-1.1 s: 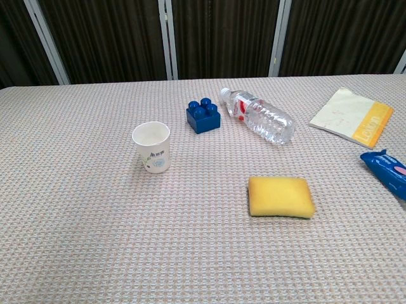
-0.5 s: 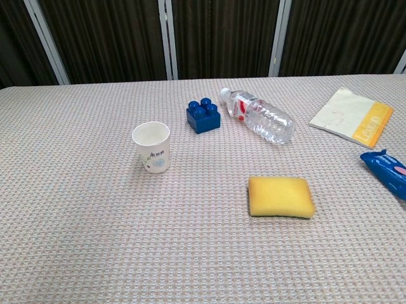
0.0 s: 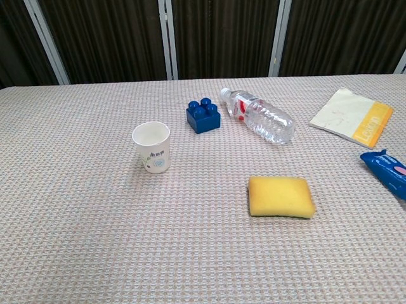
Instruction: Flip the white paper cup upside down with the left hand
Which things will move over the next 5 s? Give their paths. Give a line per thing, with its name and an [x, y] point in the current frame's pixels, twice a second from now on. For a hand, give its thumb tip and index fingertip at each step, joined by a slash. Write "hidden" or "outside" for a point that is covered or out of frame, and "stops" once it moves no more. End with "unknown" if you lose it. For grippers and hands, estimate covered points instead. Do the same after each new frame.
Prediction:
white paper cup: [152, 148] [152, 148] [152, 148] [152, 148] [152, 149] [163, 145] [138, 171] [111, 171] stops
left robot hand: outside [2, 155]/[29, 108] [91, 148]/[114, 99] [132, 151]/[152, 109] [147, 160]/[159, 127] [161, 154]/[163, 120] [131, 182]/[126, 145] [108, 172]/[120, 127] [117, 174]/[135, 140] [119, 189]/[137, 160] [123, 190]/[139, 162]

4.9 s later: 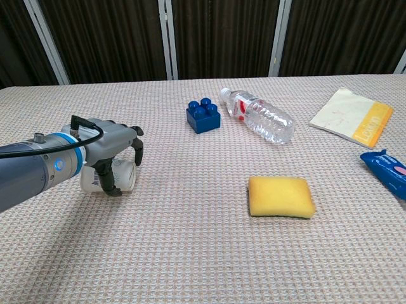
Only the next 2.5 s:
white paper cup: [108, 175] [116, 165] [125, 164] [124, 174] [116, 182] [112, 184]
left robot hand: [120, 194]/[138, 165] [133, 177]/[144, 150] [143, 165]/[145, 140] [139, 169]/[137, 144] [113, 177]/[113, 132] [46, 131]/[40, 81]

